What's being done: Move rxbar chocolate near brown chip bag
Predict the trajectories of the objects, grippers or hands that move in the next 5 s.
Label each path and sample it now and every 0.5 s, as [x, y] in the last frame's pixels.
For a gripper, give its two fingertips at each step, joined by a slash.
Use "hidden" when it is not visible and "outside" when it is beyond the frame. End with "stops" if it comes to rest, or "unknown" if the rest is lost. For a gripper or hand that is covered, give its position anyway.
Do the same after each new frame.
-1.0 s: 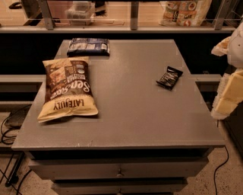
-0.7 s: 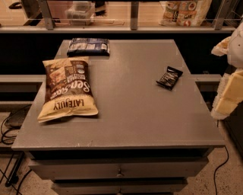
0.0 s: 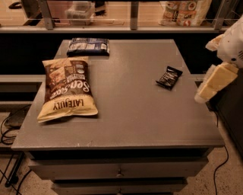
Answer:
black rxbar chocolate bar: [170, 78] [170, 78] [170, 78] [170, 78] [170, 78] [170, 78] [170, 78] [169, 78] [168, 79] [163, 68] [157, 56]
white robot gripper with yellow fingers: [198, 100]/[207, 47] [190, 93]/[200, 45] [186, 91]/[199, 46] [179, 88]/[195, 47] [170, 85]/[189, 50] [166, 88]/[183, 59] [162, 90]/[177, 66] [162, 88]/[173, 69] [162, 85]/[170, 71] [158, 76]/[163, 58] [153, 66]/[157, 45]

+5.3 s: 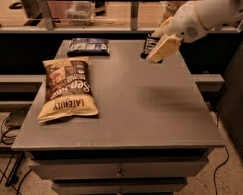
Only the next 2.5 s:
black rxbar chocolate bar: [154, 49] [130, 57] [109, 69] [94, 79] [98, 88] [104, 94]
white robot gripper with yellow fingers: [149, 60]/[152, 36] [126, 68]/[128, 44] [105, 80]/[107, 57] [89, 90]/[92, 68] [86, 95]/[93, 65] [85, 100]/[95, 62]

